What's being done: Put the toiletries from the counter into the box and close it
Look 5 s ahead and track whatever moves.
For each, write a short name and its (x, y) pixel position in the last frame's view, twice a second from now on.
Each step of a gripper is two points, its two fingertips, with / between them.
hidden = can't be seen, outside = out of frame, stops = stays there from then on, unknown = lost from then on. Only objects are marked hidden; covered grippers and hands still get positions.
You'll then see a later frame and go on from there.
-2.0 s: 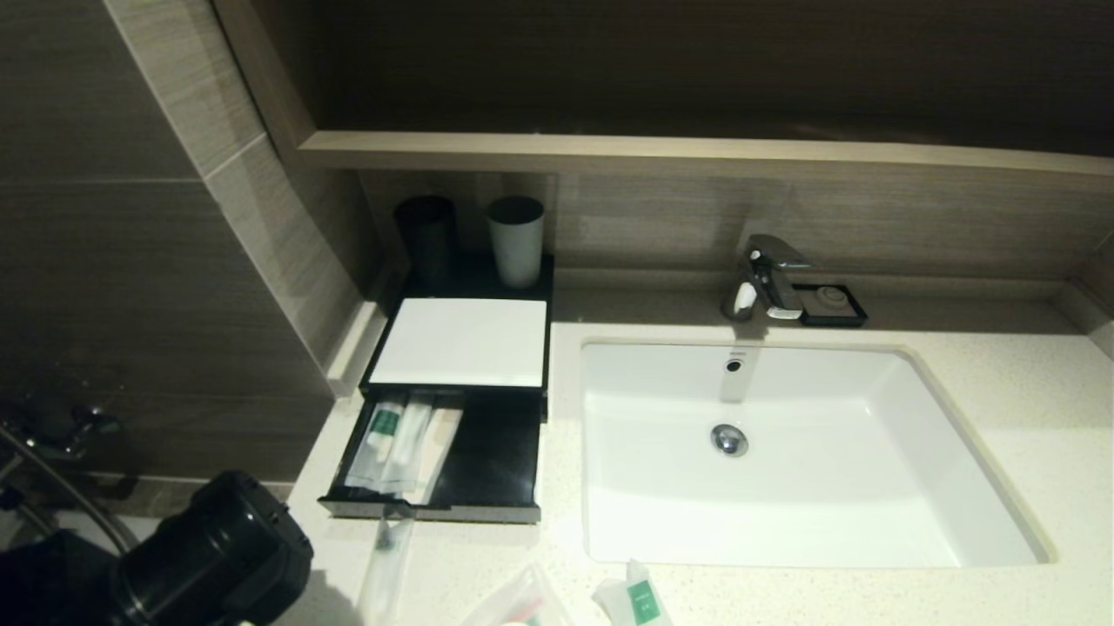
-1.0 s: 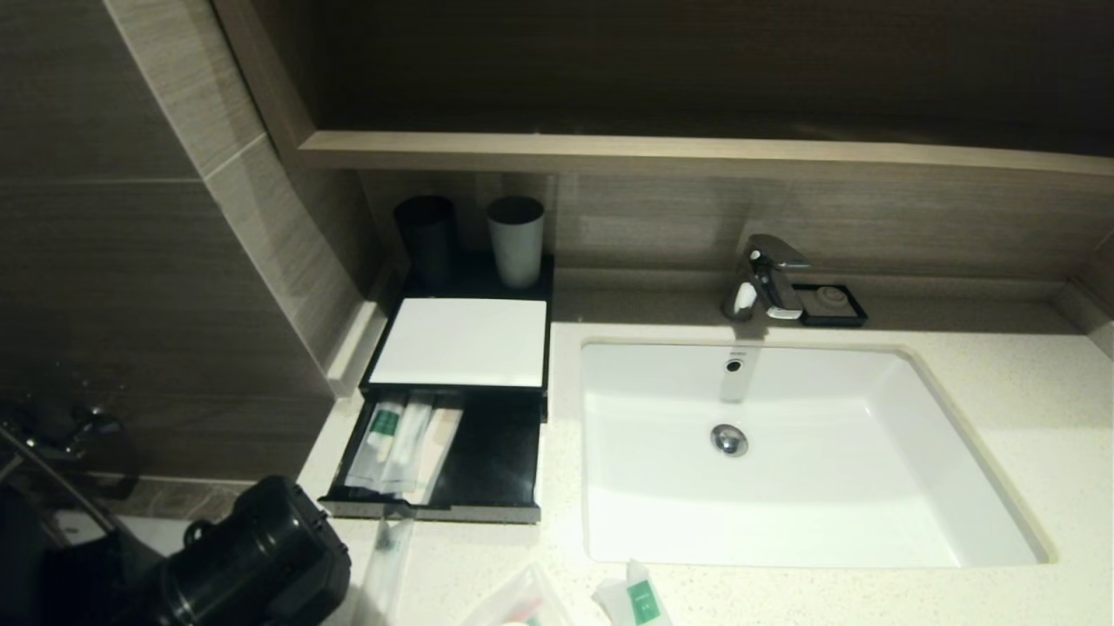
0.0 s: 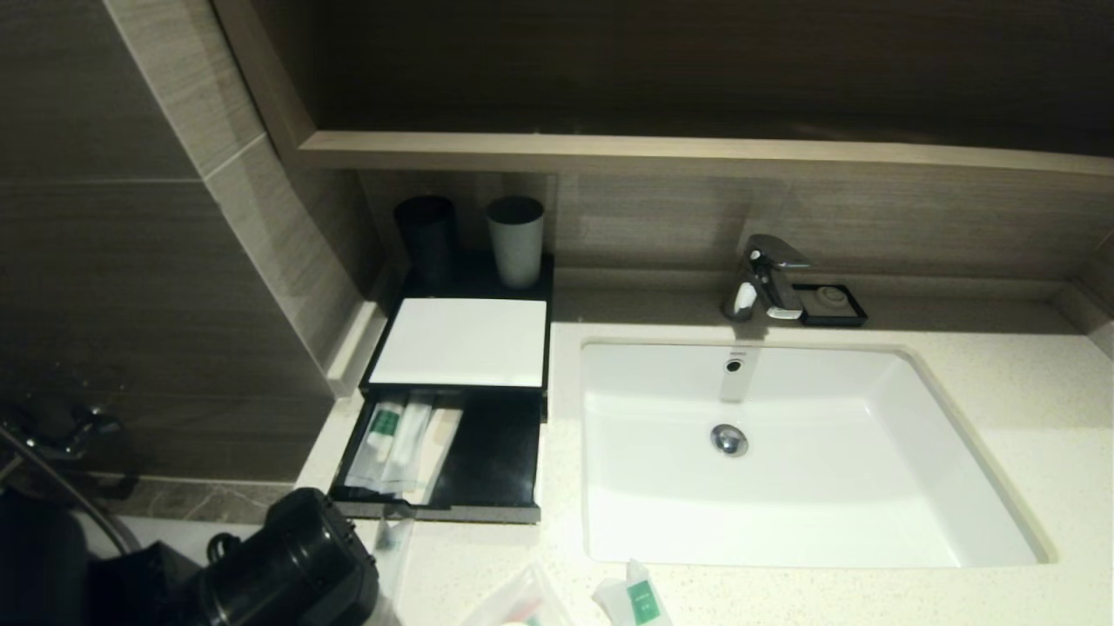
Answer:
long translucent toiletry packet: (378, 602) (378, 602) (378, 602) (378, 602) (378, 602) (378, 602) (378, 602) (378, 602) (378, 602) (372, 602) (353, 603)

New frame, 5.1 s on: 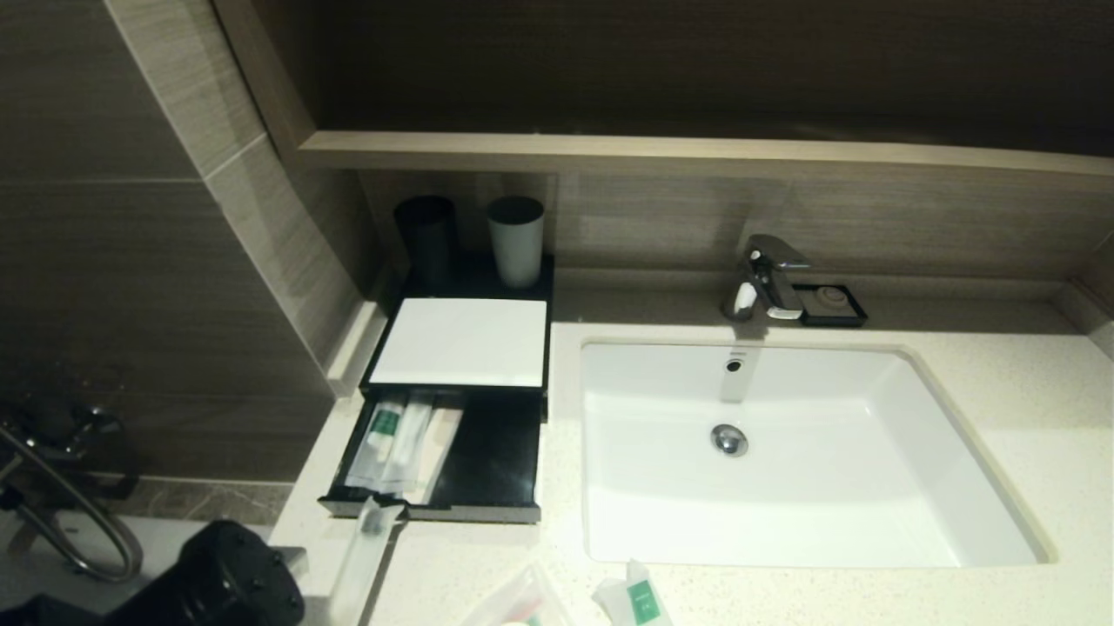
long translucent toiletry packet: (348, 603) (303, 583) (285, 541) (299, 515) (322, 494) (334, 491) (345, 484) (357, 477) (367, 473) (379, 461) (387, 455)
robot's left gripper: outside outside (242, 623)/(245, 624) (258, 582)/(261, 582) (279, 557)/(282, 558) (295, 549)/(298, 549) (310, 537)/(313, 538) (333, 525)/(336, 526) (349, 514)/(352, 514) (360, 508)/(363, 509) (377, 492)/(380, 492)

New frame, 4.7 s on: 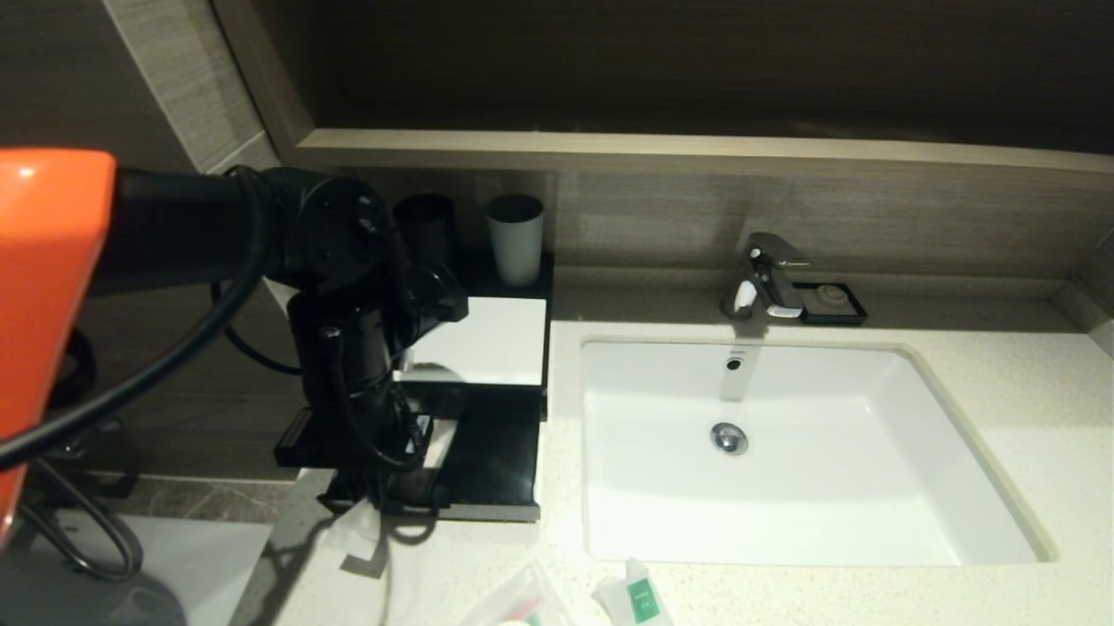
long translucent toiletry packet: (381, 459) (392, 451) (404, 442) (403, 440) (402, 439) (403, 438) (404, 438) (406, 438) (409, 438) (411, 438) hidden
robot's left gripper: (367, 502)/(370, 502) (387, 483)/(389, 483) (405, 473)/(408, 473) (410, 457)/(412, 457) (394, 446)/(419, 446) (373, 437)/(443, 436) (345, 411)/(439, 405) (325, 418)/(384, 415) (368, 520)/(371, 521) (404, 566)/(408, 568) (446, 591)/(450, 592)

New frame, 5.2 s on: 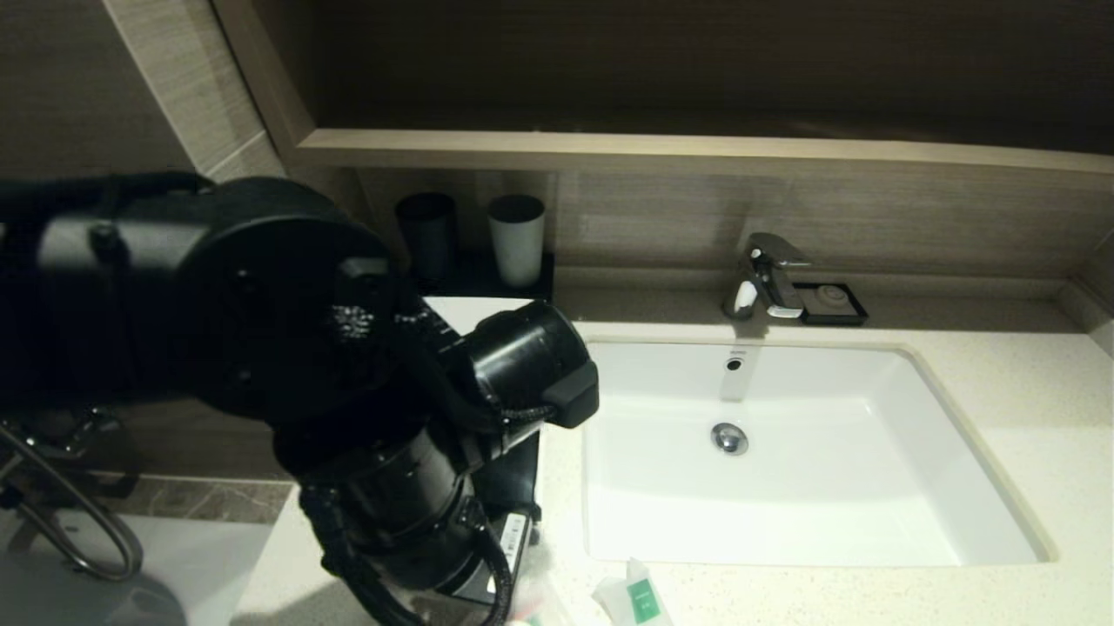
robot's left gripper: (455, 583)/(459, 584) (479, 577)/(482, 578) (483, 577)/(486, 578) (477, 580)/(480, 581) (461, 598)/(464, 598) (472, 590)/(475, 591) (477, 587)/(479, 588) (454, 586)/(497, 599) (434, 584)/(519, 607) (433, 588)/(534, 615) (433, 585)/(539, 613)

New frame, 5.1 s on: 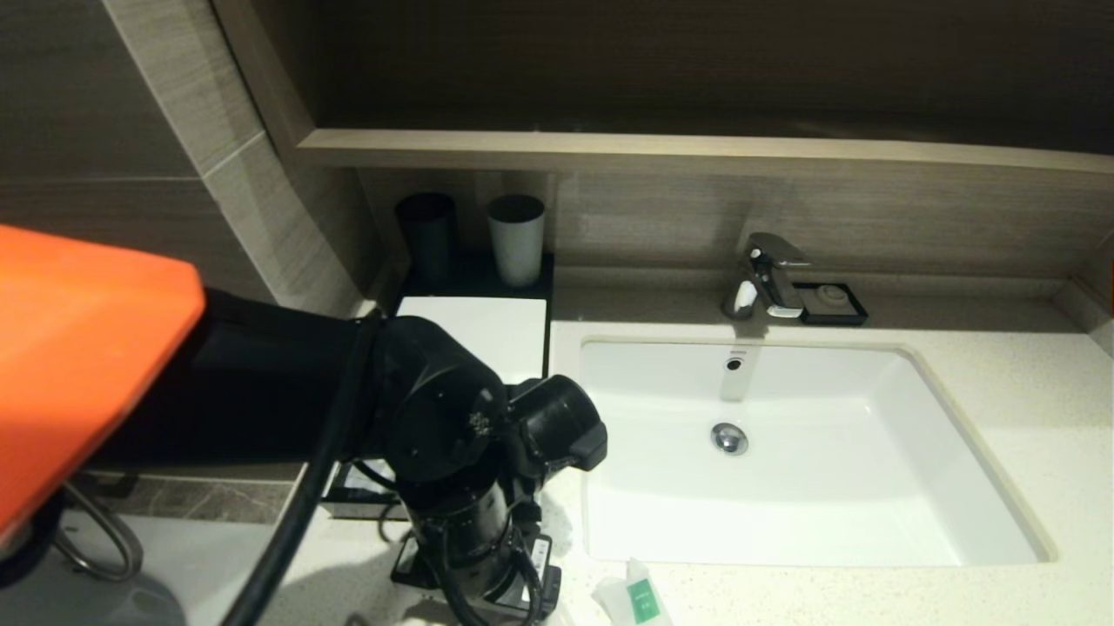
small translucent packet with pinkish contents: (517, 616) (517, 616) (517, 616) (517, 616) (517, 616) (517, 616) (517, 616) (512, 613) (498, 605) (484, 598) (460, 567)
robot's left gripper: (432, 585)/(540, 613) (431, 588)/(539, 618) (432, 587)/(539, 619) (433, 585)/(540, 618) (439, 584)/(544, 618) (444, 583)/(547, 616) (442, 585)/(545, 618) (449, 588)/(536, 616) (490, 599)/(493, 600) (481, 596)/(485, 597) (454, 537)/(457, 538)

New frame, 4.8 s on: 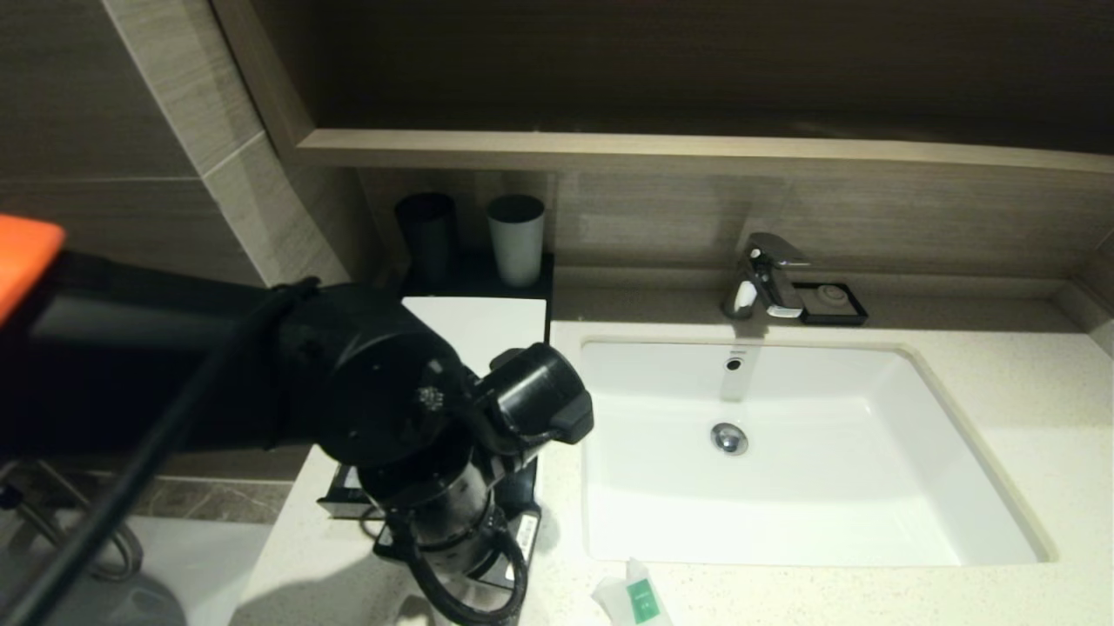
small translucent packet with pinkish contents: (475, 593) (443, 526) (436, 466) (439, 457) (447, 455) (455, 451) (456, 445) (458, 437) stops
robot's left gripper: (474, 565)/(478, 567) (438, 501)/(442, 502) (434, 433)/(438, 433) (436, 432)/(439, 432) (444, 437)/(447, 437) (451, 434)/(454, 434) (453, 425)/(456, 425) (452, 415)/(455, 414) (455, 411)/(458, 411) (450, 405)/(453, 405) (433, 406)/(469, 403)

